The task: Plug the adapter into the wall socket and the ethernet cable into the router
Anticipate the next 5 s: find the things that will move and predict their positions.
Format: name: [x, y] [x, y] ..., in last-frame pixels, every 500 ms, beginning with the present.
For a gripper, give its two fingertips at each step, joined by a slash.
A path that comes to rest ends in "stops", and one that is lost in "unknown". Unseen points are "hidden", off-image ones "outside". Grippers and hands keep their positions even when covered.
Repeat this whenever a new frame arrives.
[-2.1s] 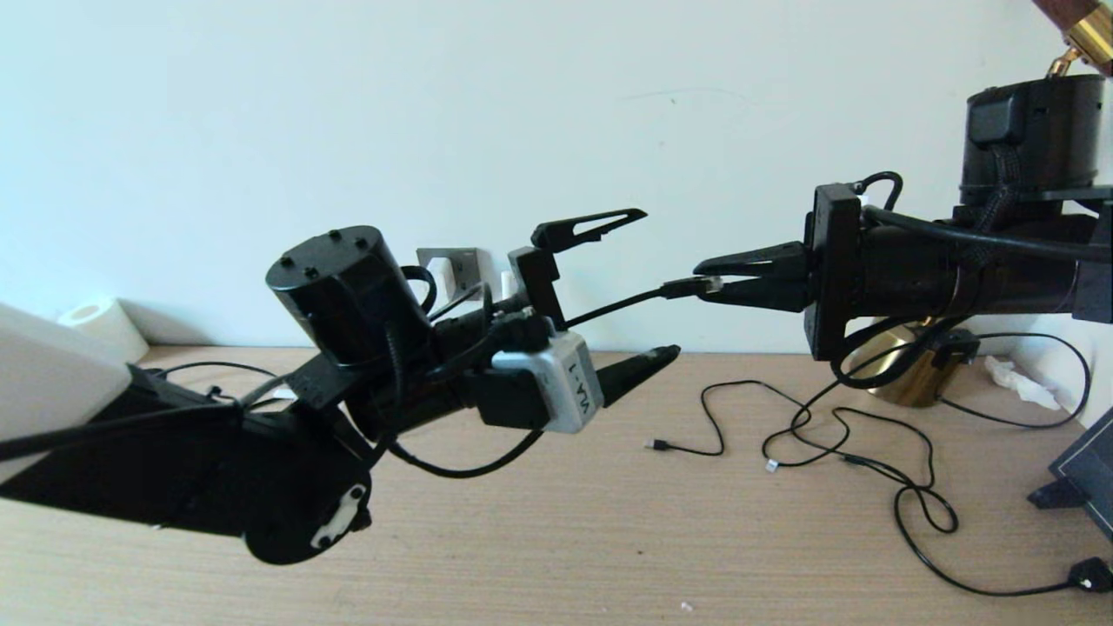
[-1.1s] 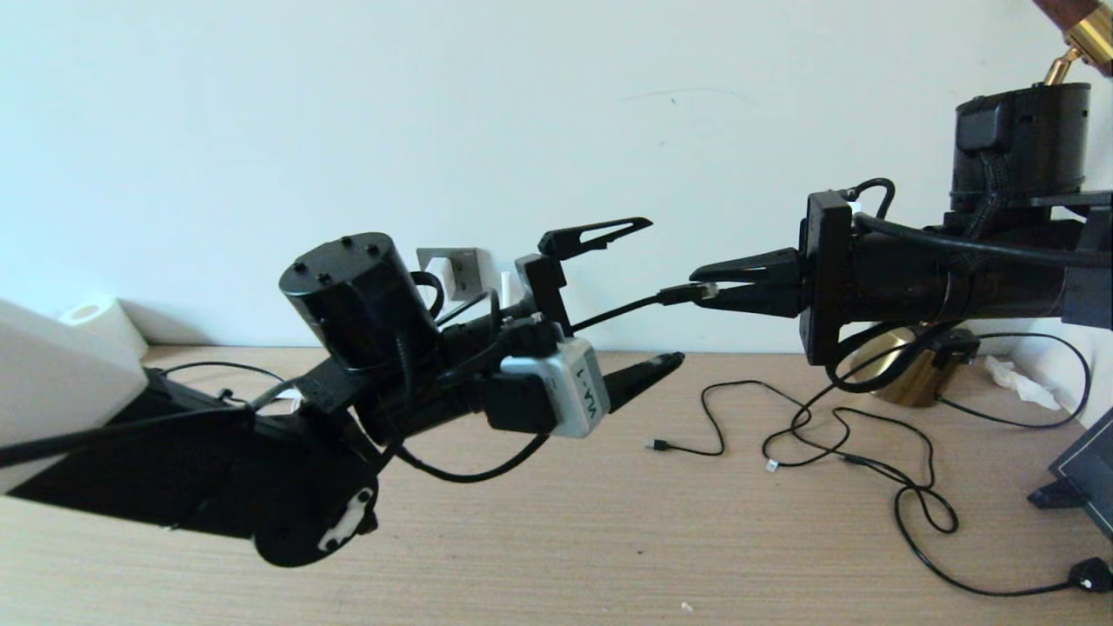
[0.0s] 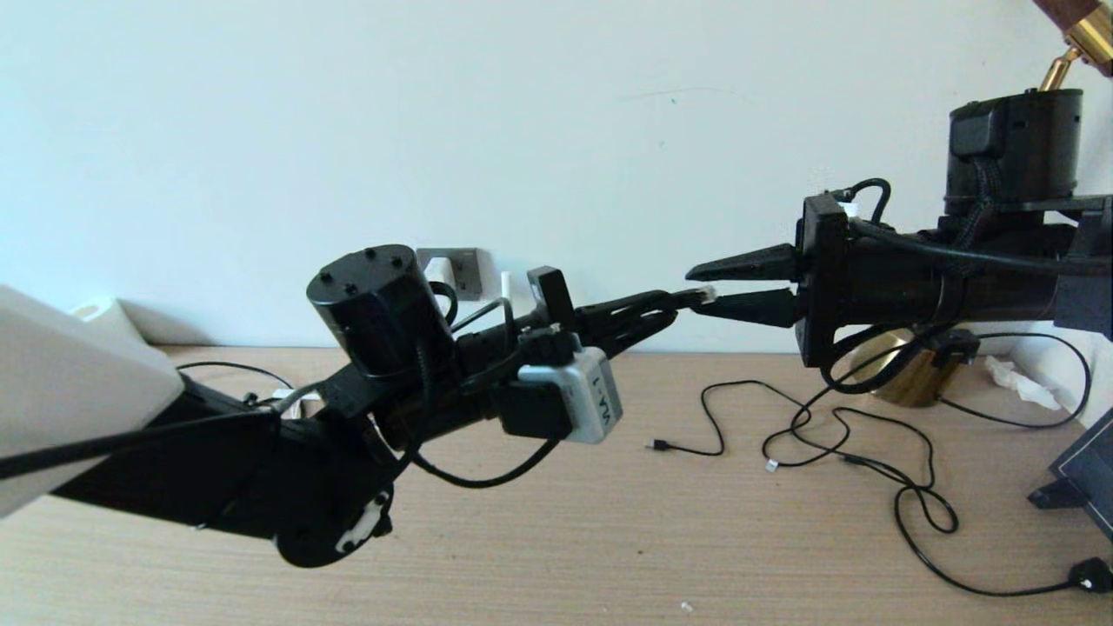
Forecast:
black ethernet cable: [435, 360] [408, 370] [340, 400] [294, 423] [286, 432] [282, 438] [278, 447] [273, 460] [271, 468] stops
robot's left gripper: [657, 297]/[658, 302] [631, 289]/[632, 294] [472, 278]/[475, 281] [394, 331]/[398, 332] [380, 334]/[384, 334] [368, 348]/[372, 348] [370, 350]/[374, 350] [377, 380]/[381, 381] [377, 420]/[381, 420] [381, 433]/[385, 433] [401, 423]/[404, 423]
robot's right gripper: [689, 252]/[690, 275] [702, 212]/[704, 296] [759, 284]/[801, 336] [878, 432]/[976, 407] outside outside outside outside stops

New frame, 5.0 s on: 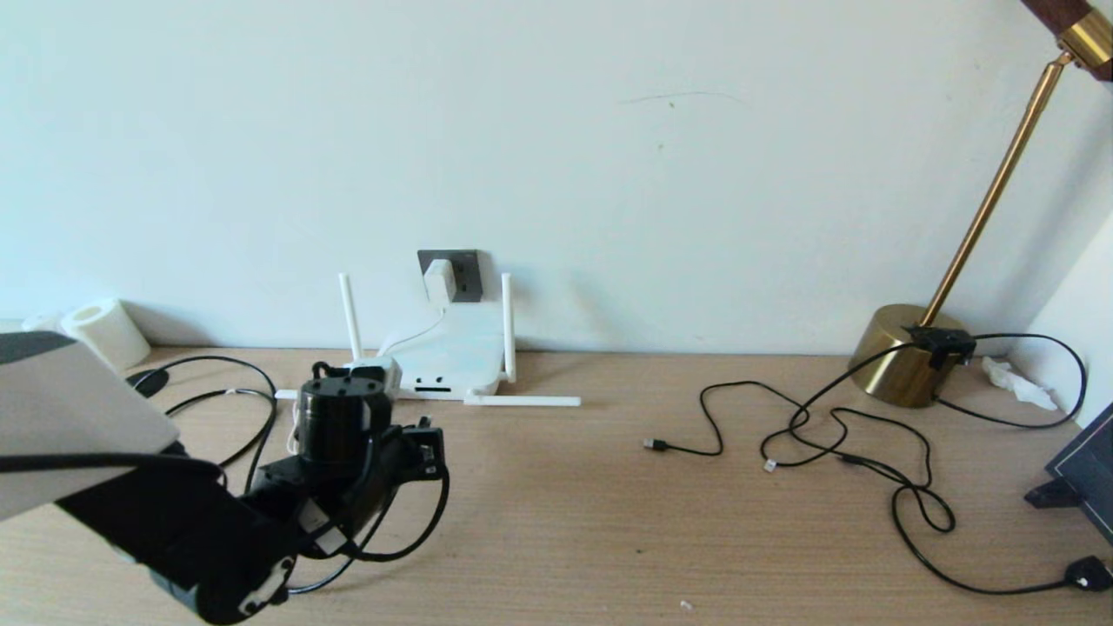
robot's left gripper: [401, 423]/[404, 423] [409, 411]/[413, 411] [412, 406]/[415, 405] [396, 402]/[399, 401] stops

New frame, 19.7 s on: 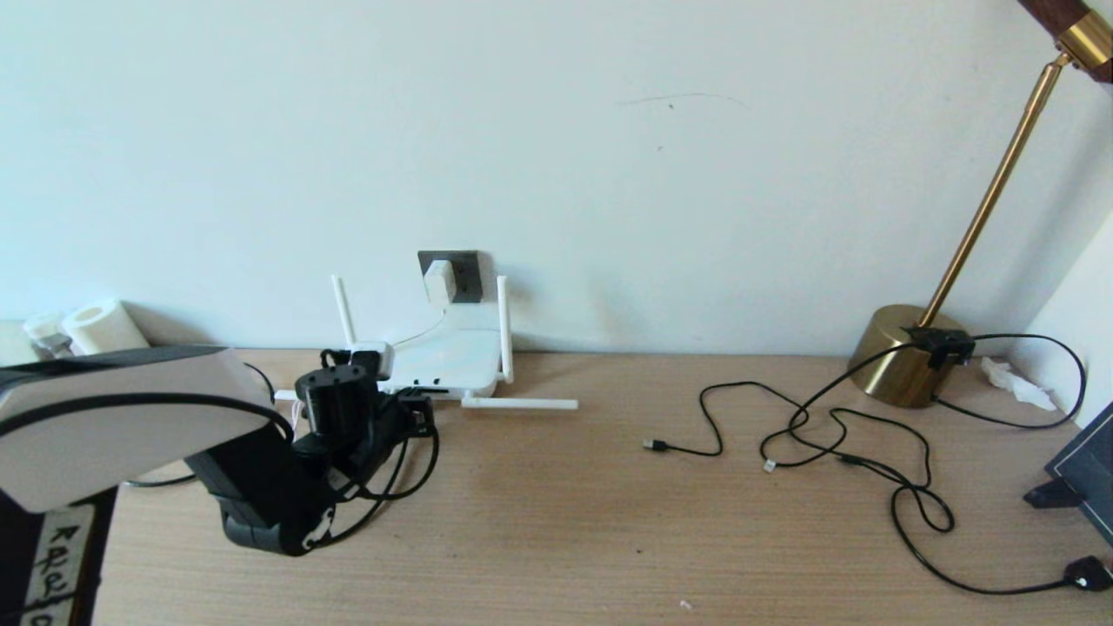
robot's left gripper: [396, 393]/[398, 393] [397, 395]/[399, 395] [396, 397]/[398, 397] [383, 395]/[411, 395] [370, 393]/[422, 394] [365, 395]/[427, 396] [379, 385]/[429, 388] [386, 351]/[389, 352] [310, 316]/[314, 316] [25, 495]/[30, 494] outside

